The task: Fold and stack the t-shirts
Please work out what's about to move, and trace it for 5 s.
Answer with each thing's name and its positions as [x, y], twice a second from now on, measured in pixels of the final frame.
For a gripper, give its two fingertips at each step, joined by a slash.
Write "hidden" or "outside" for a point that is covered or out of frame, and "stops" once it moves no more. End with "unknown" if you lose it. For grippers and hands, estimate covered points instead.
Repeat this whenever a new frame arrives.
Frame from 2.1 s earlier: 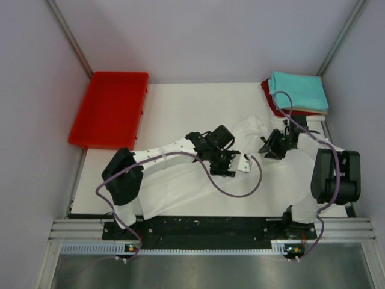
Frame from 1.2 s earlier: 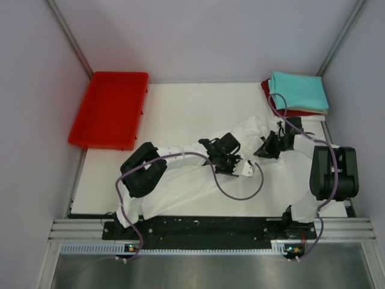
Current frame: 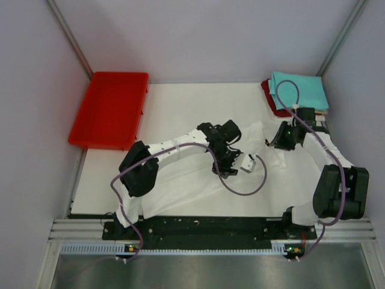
robot's left gripper: [229, 170]/[226, 178] [194, 150]/[194, 151] [189, 153]/[190, 155] [189, 153]/[190, 155] [189, 153]/[190, 155] [189, 153]/[190, 155] [189, 153]/[189, 155] [187, 157]/[188, 162] [232, 161]/[230, 171] [235, 167]/[234, 175] [232, 174]/[232, 174]
robot's right gripper: [271, 145]/[274, 146] [256, 136]/[256, 136] [258, 113]/[263, 114] [261, 148]/[269, 150] [262, 158]/[266, 159] [264, 153]/[264, 153] [267, 160]/[267, 160] [279, 149]/[285, 151] [260, 133]/[265, 135] [258, 135]/[259, 135] [258, 127]/[258, 127]

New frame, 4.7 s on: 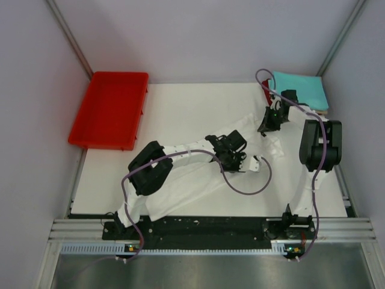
robot's left gripper: [234, 171]/[234, 173] [232, 175]/[232, 175] [237, 164]/[235, 172] [235, 167]/[235, 168] [236, 171]/[236, 171] [235, 169]/[233, 175] [201, 138]/[202, 144] [173, 156]/[175, 160] [172, 155]/[174, 159] [172, 156]/[174, 160] [164, 151]/[165, 154]
robot's right gripper: [258, 131]/[258, 131] [257, 126]/[258, 126] [257, 126]/[258, 127] [257, 127]/[258, 127] [258, 122]/[258, 122] [259, 122]/[265, 123] [268, 143]/[274, 145] [266, 153]/[271, 154] [274, 154]/[275, 154] [274, 155]/[279, 157] [253, 112]/[253, 112]

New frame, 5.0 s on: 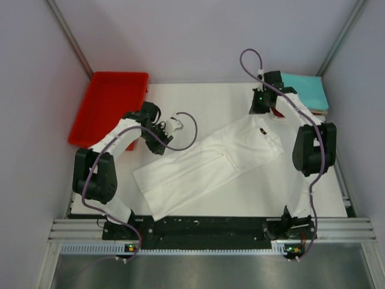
white t-shirt with daisy print: [209, 164] [207, 154] [211, 152] [211, 152] [215, 142] [215, 142] [215, 142] [215, 142] [216, 142] stops
robot's left gripper: [162, 152]/[163, 154] [151, 173]/[152, 175] [156, 189]/[157, 193] [159, 183]/[160, 188] [171, 188]/[170, 193] [170, 192]/[168, 200] [169, 192]/[169, 192] [168, 195]/[168, 195] [168, 192]/[166, 202] [176, 184]/[172, 196] [181, 188]/[176, 200]
robot's right gripper: [251, 113]/[251, 113] [234, 110]/[234, 110] [223, 92]/[226, 95] [244, 110]/[245, 111] [235, 98]/[237, 99] [232, 111]/[246, 104] [223, 200]/[222, 183] [219, 207]/[216, 197] [220, 200]/[220, 200] [225, 203]/[225, 203] [228, 205]/[228, 205]

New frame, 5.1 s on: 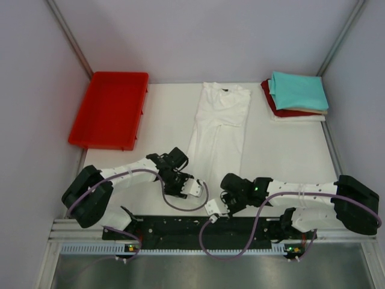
white t-shirt with daisy print: [218, 144] [219, 135] [220, 127] [220, 123] [220, 123] [220, 123] [220, 124] [220, 130] [217, 156] [215, 168] [216, 161]
robot's left gripper: [182, 189]/[178, 197] [185, 184]/[185, 184] [195, 136]/[195, 136] [196, 133]/[196, 133] [191, 101]/[196, 106] [199, 146]/[199, 154] [195, 152]/[195, 159] [191, 161]/[191, 161] [176, 190]/[176, 190] [181, 169]/[181, 169] [194, 134]/[194, 134]
robot's right gripper: [228, 205]/[228, 205] [230, 181]/[230, 181] [234, 138]/[234, 138] [239, 129]/[239, 129] [248, 107]/[253, 103] [235, 161]/[236, 149] [239, 162]/[239, 159] [239, 163]/[239, 163] [235, 194]/[235, 194] [242, 173]/[242, 173] [247, 148]/[247, 148]

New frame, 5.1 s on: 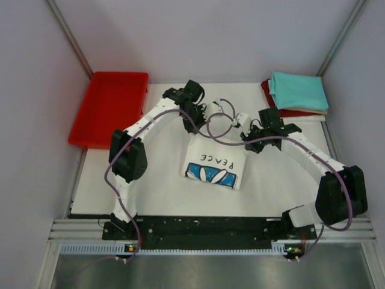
white t-shirt with daisy print: [216, 159] [216, 152] [216, 145] [215, 137] [215, 134] [215, 134] [215, 134] [215, 133] [230, 122] [251, 107] [265, 99]
robot's left gripper: [196, 132]/[196, 132] [197, 129]/[197, 129] [197, 120]/[197, 120] [198, 112]/[198, 112] [191, 98]/[197, 105] [195, 120]/[200, 125] [196, 132]/[200, 136] [194, 130]/[199, 136] [170, 108]/[177, 116] [165, 119]/[172, 127] [164, 121]/[171, 128]
robot's right gripper: [247, 147]/[247, 147] [245, 140]/[245, 140] [245, 130]/[245, 130] [243, 122]/[244, 121] [245, 113]/[254, 109] [238, 126]/[249, 128] [235, 128]/[239, 131] [235, 130]/[235, 130] [244, 119]/[244, 119] [264, 89]/[264, 89] [279, 81]/[279, 80]

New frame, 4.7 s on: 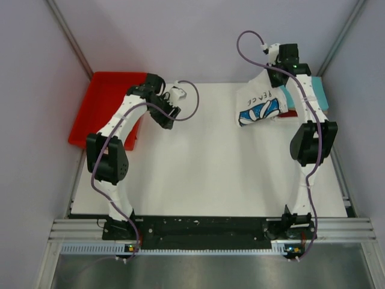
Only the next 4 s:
white t-shirt with daisy print: [261, 100] [269, 97] [276, 93] [279, 86] [288, 83] [293, 91] [295, 92] stops
robot's left gripper: [164, 121]/[171, 128] [164, 121]/[171, 129] [163, 122]/[170, 129] [163, 123]/[170, 130] [162, 124]/[169, 131] [161, 125]/[168, 133] [156, 130]/[164, 139] [148, 146]/[160, 158] [141, 147]/[159, 155]
robot's right gripper: [273, 83]/[274, 83] [281, 78]/[281, 78] [286, 68]/[286, 67] [293, 59]/[293, 58] [313, 55]/[313, 55] [317, 66]/[338, 55] [300, 61]/[324, 50] [258, 129]/[277, 119] [261, 153]/[281, 151]

